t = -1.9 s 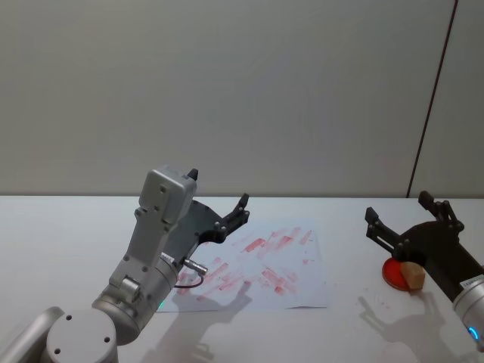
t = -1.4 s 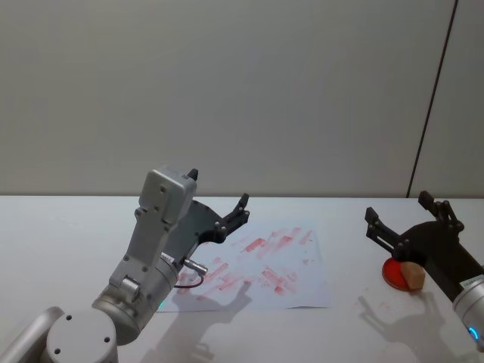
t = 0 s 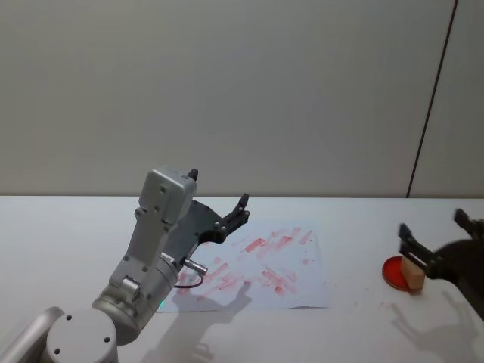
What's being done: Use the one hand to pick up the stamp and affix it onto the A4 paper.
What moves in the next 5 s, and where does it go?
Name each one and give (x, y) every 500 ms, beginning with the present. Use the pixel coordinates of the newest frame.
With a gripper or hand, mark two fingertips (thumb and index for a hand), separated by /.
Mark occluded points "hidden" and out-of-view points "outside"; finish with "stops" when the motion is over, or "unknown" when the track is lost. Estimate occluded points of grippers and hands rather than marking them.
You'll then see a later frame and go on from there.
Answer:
robot's right gripper: (405, 230)/(457, 215) (440, 264)/outside (420, 276)/(470, 263) (396, 278)/(442, 264) (385, 278)/(428, 263) (377, 278)/(420, 263) (379, 282)/(423, 267) (377, 279)/(421, 264) (377, 277)/(420, 263) (380, 277)/(424, 263) (381, 275)/(425, 261)

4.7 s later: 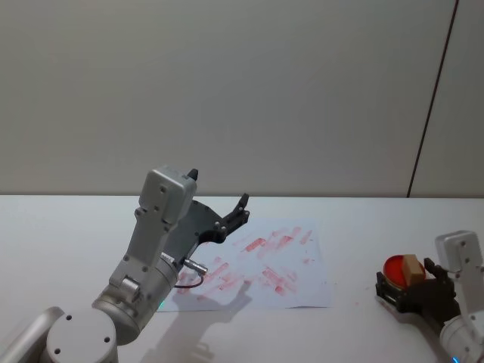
wooden block stamp: (413, 273) (413, 273) (409, 268) (405, 263) (401, 258) (359, 248) (320, 246) (295, 270) (291, 270) (291, 252) (316, 221)
robot's right gripper: (380, 276)/(425, 262) (382, 274)/(424, 261) (392, 270)/(414, 263) (398, 269)/(409, 266) (393, 253)/(403, 250) (359, 228)/(369, 224) (310, 245)/(319, 239) (288, 270)/(296, 265) (285, 276)/(293, 270) (283, 258)/(292, 253) (305, 215)/(314, 212)

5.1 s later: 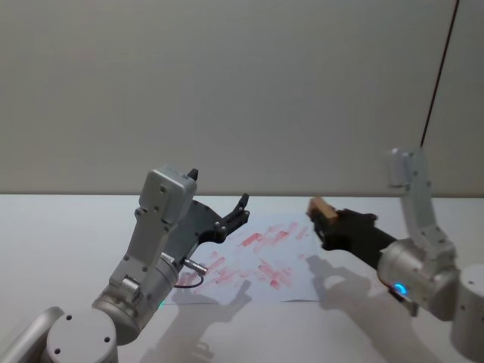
wooden block stamp: (323, 214) (385, 235) (405, 244) (407, 253) (407, 266) (406, 268) stops
robot's right gripper: (316, 213)/(326, 210) (378, 235)/(388, 232) (398, 243)/(408, 239) (400, 252)/(410, 249) (396, 261)/(413, 255) (386, 267)/(422, 255) (379, 255)/(422, 240) (372, 224)/(419, 208) (371, 213)/(421, 197) stops

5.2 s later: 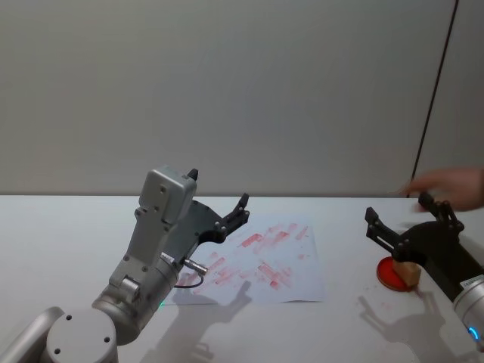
wooden block stamp: (406, 270) (406, 270) hidden hidden hidden (407, 277) (405, 277) (403, 276) (402, 281) stops
round red ink pad: (398, 274) (398, 274) hidden hidden hidden (399, 281) (399, 283) (398, 284) (397, 287) stops
white A4 paper with red marks: (240, 258) (244, 273) (260, 302) (272, 310) (275, 306) stops
human hand: (415, 209)/(399, 193) (336, 252)/(313, 245) (352, 294)/(321, 286) (371, 306)/(337, 297) (389, 269)/(358, 254) (407, 289)/(384, 251) (407, 292)/(391, 264) (403, 286)/(392, 265) (402, 292)/(394, 266) outside outside

